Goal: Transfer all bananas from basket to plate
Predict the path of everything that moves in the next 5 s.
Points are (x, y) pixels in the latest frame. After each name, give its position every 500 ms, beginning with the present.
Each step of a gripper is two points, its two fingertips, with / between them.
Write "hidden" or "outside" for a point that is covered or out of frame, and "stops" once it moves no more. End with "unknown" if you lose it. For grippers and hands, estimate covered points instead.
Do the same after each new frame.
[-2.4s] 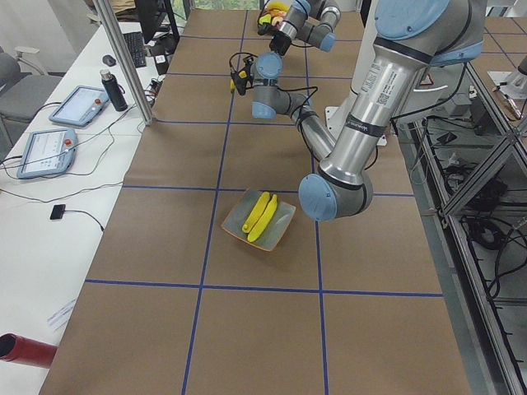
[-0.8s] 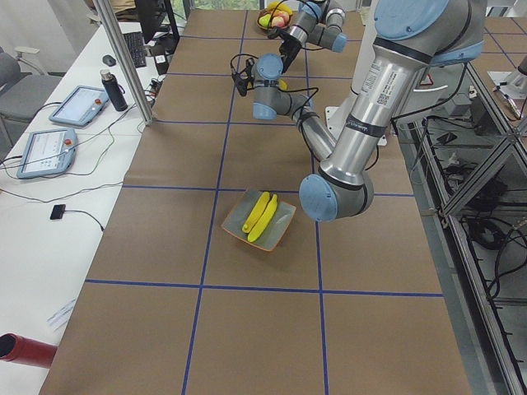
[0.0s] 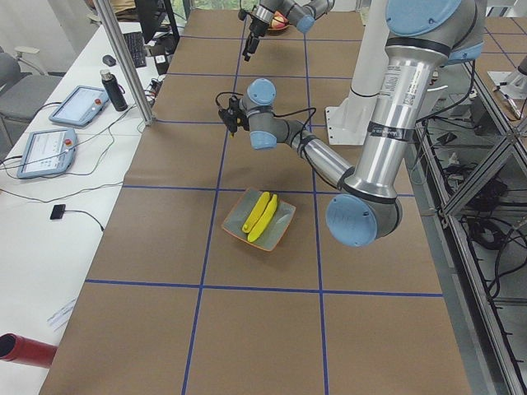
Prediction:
yellow banana: (248, 122) (249, 152) (250, 183) (252, 201) (253, 206) stops
robot's left gripper: (240, 123)/(234, 115) (236, 167)/(228, 160) (246, 193)/(237, 187) (246, 205)/(237, 200) (248, 213)/(235, 206) (250, 212)/(230, 199) (243, 177)/(225, 159) (237, 146)/(224, 124) (243, 138)/(233, 115) stops
robot's right gripper: (246, 62)/(244, 57) (242, 45)/(239, 39) (241, 34)/(237, 27) (240, 30)/(236, 24) (239, 28)/(235, 22) (239, 27)/(234, 20) (239, 16)/(235, 10) (252, 3)/outside outside (275, 1)/outside (277, 4)/(284, 1)

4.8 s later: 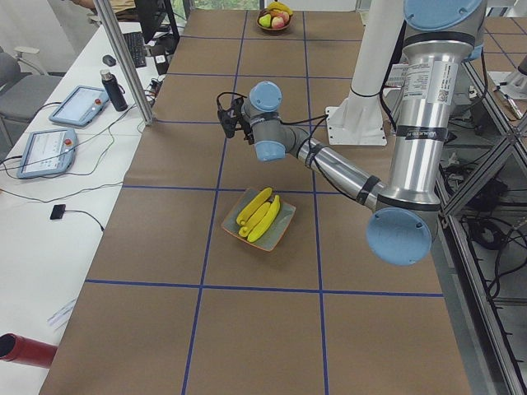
curved yellow banana: (279, 7) (279, 7) (279, 7) (279, 7) (279, 7) (279, 7) (278, 5) (277, 3) hidden (226, 10) (227, 34)
robot's left gripper: (245, 138)/(235, 116) (244, 138)/(235, 116) (245, 138)/(235, 115) (244, 138)/(235, 115) (243, 137)/(234, 114) (243, 137)/(233, 114) (243, 138)/(234, 116) (244, 140)/(234, 117) (246, 134)/(237, 112) (246, 126)/(238, 103) (243, 115)/(235, 92)
robot's right gripper: (277, 4)/(283, 1) (277, 4)/(284, 1) (278, 4)/(286, 2) (276, 6)/(284, 3) (277, 9)/(284, 5) (280, 11)/(286, 7) (278, 9)/(282, 7) (267, 0)/outside outside (233, 5)/(232, 4) (226, 42)/(226, 42)

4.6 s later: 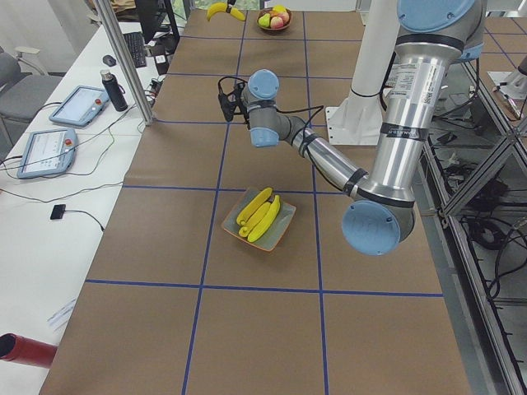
curved yellow banana: (226, 10) (228, 43) (233, 67) (244, 73) hidden hidden hidden (259, 90) (255, 126) (250, 162) (250, 188)
robot's left gripper: (245, 123)/(237, 100) (242, 113)/(234, 90) (241, 102)/(232, 80) (244, 94)/(234, 73) (247, 92)/(238, 71) (248, 91)/(239, 72) (247, 85)/(242, 76) (242, 93)/(237, 83) (233, 132)/(228, 123) (236, 167)/(234, 157) (237, 194)/(238, 184)
robot's right gripper: (228, 14)/(227, 13) (229, 53)/(229, 53) (241, 74)/(240, 75) (248, 82)/(247, 83) (254, 85)/(253, 86) (255, 85)/(254, 87) (257, 84)/(254, 85) (251, 69)/(249, 70) (236, 54)/(236, 51) (234, 43)/(233, 38) (237, 38)/(234, 32)

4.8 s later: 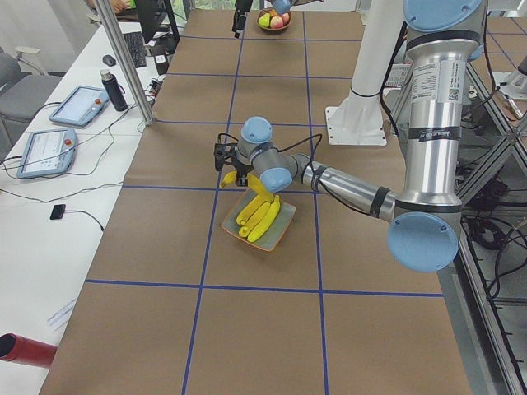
curved yellow banana: (248, 183) (252, 196) (257, 209) stops
robot's left gripper: (237, 184)/(237, 174) (237, 203)/(239, 194) (238, 208)/(240, 198) (240, 210)/(243, 198) (235, 210)/(240, 191) (216, 236)/(228, 214) (229, 275)/(242, 248) (246, 292)/(255, 263) (258, 275)/(262, 245) (261, 278)/(265, 248) (261, 279)/(265, 249)
robot's right gripper: (236, 39)/(234, 33) (238, 38)/(235, 32) (238, 37)/(236, 31) (238, 37)/(235, 31) (236, 34)/(234, 28) (239, 18)/(236, 11) outside outside outside stops

